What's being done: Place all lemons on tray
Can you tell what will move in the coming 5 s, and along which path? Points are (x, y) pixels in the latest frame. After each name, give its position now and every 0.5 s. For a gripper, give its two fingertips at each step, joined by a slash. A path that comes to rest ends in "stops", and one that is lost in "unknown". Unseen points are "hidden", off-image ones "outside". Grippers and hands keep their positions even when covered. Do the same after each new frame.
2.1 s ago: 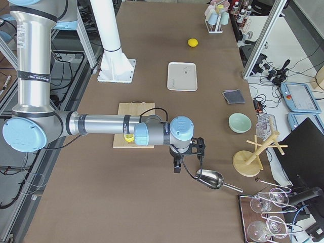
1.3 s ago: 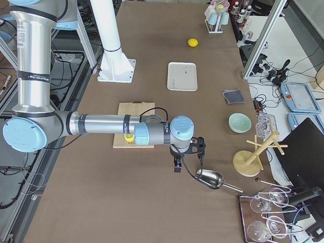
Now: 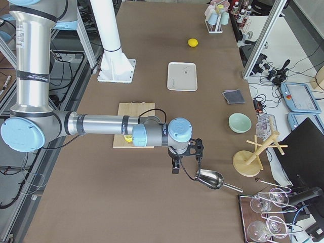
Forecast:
green lemon: hidden hidden hidden hidden (175, 125) (175, 125) (175, 125) (175, 125) (175, 125) (176, 123) (179, 117)
robot's left gripper: outside outside outside outside (198, 3)/(196, 7) (198, 7)/(197, 11) (198, 12)/(197, 15) (198, 16)/(197, 19) (198, 19)/(197, 22) (198, 21)/(197, 24) (198, 22)/(197, 25)
robot's right gripper: (176, 151)/(175, 169) (176, 151)/(175, 169) (184, 139)/(186, 156) (191, 127)/(195, 142) (191, 121)/(196, 135) (189, 117)/(193, 131) (184, 114)/(187, 127) (178, 116)/(180, 128) (173, 119)/(175, 130) (172, 121)/(174, 132) (174, 118)/(175, 125)

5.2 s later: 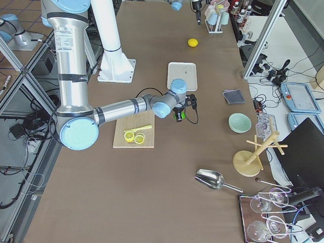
green lemon: (180, 115) (183, 101) (184, 95) (183, 91) (182, 89) (181, 88) (181, 86) (183, 81) (185, 77) stops
robot's left gripper: (198, 23)/(197, 26) (196, 32)/(195, 36) (193, 38)/(191, 43) (193, 39)/(190, 44) (193, 40)/(190, 45) (193, 43)/(191, 47) (196, 42)/(194, 46) (194, 49)/(194, 52) (187, 60)/(187, 63) (185, 63)/(185, 66) (184, 65)/(184, 69)
robot's right gripper: (176, 113)/(178, 121) (181, 99)/(182, 106) (181, 91)/(182, 98) (181, 88)/(181, 96) (180, 87)/(180, 94) (179, 86)/(179, 93) (179, 84)/(179, 91) (177, 79)/(178, 85) (181, 74)/(181, 80) (184, 73)/(184, 79) (183, 76)/(183, 82)

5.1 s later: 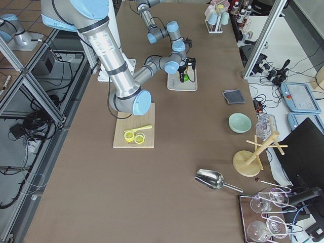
robot's left gripper: (183, 65)/(184, 69) (184, 65)/(184, 69) (189, 57)/(189, 61) (195, 42)/(193, 47) (198, 25)/(196, 30) (196, 11)/(194, 17) outside outside stops
robot's right gripper: (183, 76)/(183, 82) (181, 78)/(181, 85) (183, 75)/(183, 84) (190, 72)/(191, 83) (194, 81)/(197, 92) (197, 96)/(198, 107) (192, 126)/(196, 140) (177, 155)/(177, 172) (170, 162)/(169, 180) stops

